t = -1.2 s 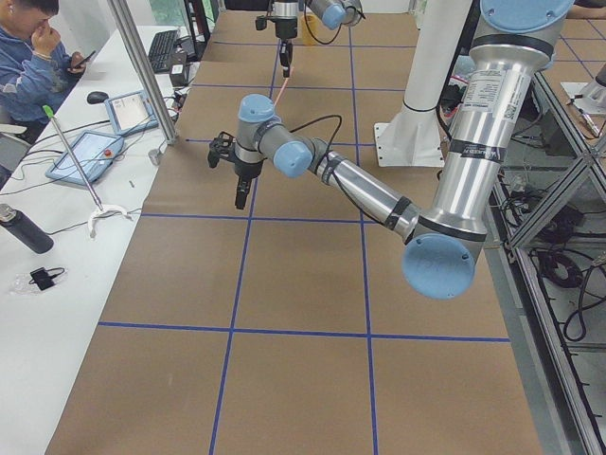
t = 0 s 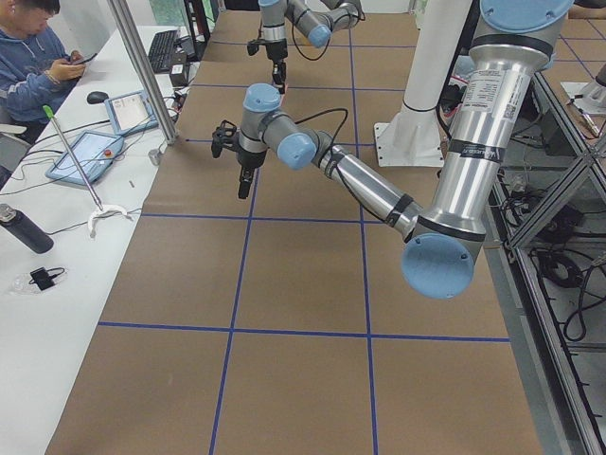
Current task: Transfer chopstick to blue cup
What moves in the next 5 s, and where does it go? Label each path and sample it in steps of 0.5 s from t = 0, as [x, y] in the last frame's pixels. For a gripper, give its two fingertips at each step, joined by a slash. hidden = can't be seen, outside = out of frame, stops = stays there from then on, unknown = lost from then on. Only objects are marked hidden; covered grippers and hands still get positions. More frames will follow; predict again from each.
robot's left gripper: [242, 197]/[247, 174] [243, 201]/[248, 179] [239, 237]/[250, 214] [244, 265]/[258, 239] [249, 264]/[259, 236] [251, 267]/[261, 238] [250, 264]/[259, 235] [252, 258]/[260, 230] [253, 263]/[263, 235] [253, 267]/[263, 240] [253, 268]/[263, 240]
robot's right gripper: [283, 96]/[283, 95] [273, 85]/[277, 80] [272, 43]/[277, 38] [284, 23]/[285, 17] [293, 19]/[292, 11] stops

